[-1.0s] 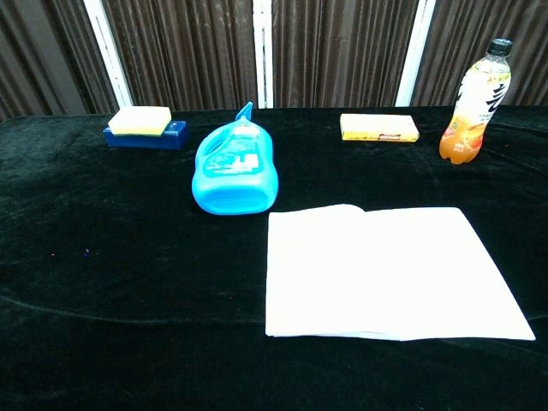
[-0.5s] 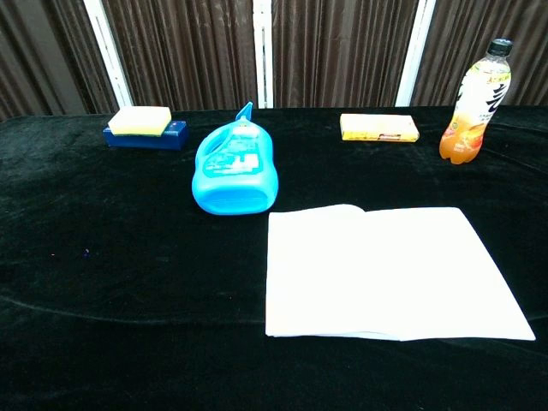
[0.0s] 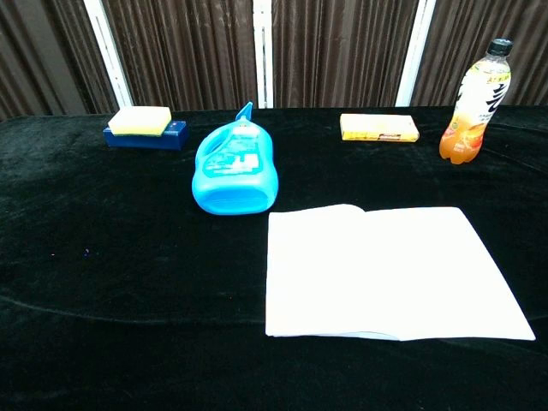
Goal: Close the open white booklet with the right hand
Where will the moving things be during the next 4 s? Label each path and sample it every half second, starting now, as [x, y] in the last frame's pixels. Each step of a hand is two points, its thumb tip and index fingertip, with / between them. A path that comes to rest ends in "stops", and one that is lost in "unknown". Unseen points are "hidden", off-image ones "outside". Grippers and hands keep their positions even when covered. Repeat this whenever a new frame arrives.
white booklet: [387, 273] [387, 273] [387, 273] [387, 273] [388, 272] [395, 246] [402, 218] [441, 226] [445, 237]
right robot hand: outside [423, 347]/[374, 212] [383, 347]/[348, 221] [334, 344]/[315, 230] [330, 346]/[316, 241] [337, 294]/[334, 206] [360, 241]/[368, 169] [442, 184]/[466, 109] [489, 157]/[526, 69]

